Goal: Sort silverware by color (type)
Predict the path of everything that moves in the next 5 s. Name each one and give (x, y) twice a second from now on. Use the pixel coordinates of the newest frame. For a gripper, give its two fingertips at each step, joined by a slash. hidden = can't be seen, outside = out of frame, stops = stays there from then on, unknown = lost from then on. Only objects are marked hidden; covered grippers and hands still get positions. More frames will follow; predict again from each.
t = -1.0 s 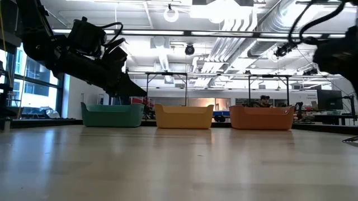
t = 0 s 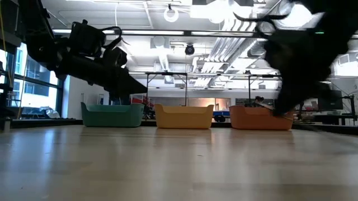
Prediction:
dark gray plastic knife: (285, 116) (191, 47) (190, 29) (189, 29) (174, 40) (136, 71) (110, 91) hidden hidden hidden hidden
robot's left gripper: (146, 90)/(146, 90) (161, 64)/(160, 60) (182, 36)/(179, 25) (194, 29)/(193, 27) (187, 36)/(187, 36) (123, 80)/(123, 80) (112, 100)/(112, 100) (111, 108)/(111, 108) (137, 86)/(137, 86) (139, 75)/(139, 75) (118, 62)/(118, 62)
robot's right gripper: (276, 116)/(277, 116) (188, 39)/(188, 39) (188, 17)/(188, 17) (188, 16)/(188, 16) (188, 18)/(188, 25) (200, 45)/(201, 45) (203, 54)/(203, 54) (208, 66)/(208, 66) (221, 82)/(221, 82) (244, 78)/(244, 78) (259, 76)/(259, 76)

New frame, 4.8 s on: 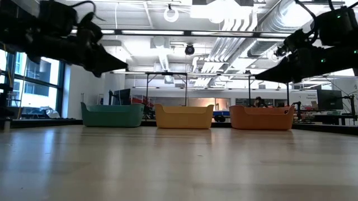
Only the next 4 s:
robot's left gripper: (127, 66)/(127, 66) (110, 66)/(110, 66) (98, 57)/(98, 57) (98, 58)/(98, 58) (98, 65)/(98, 65) stops
robot's right gripper: (255, 78)/(255, 78) (264, 72)/(264, 72) (270, 70)/(270, 70) stops

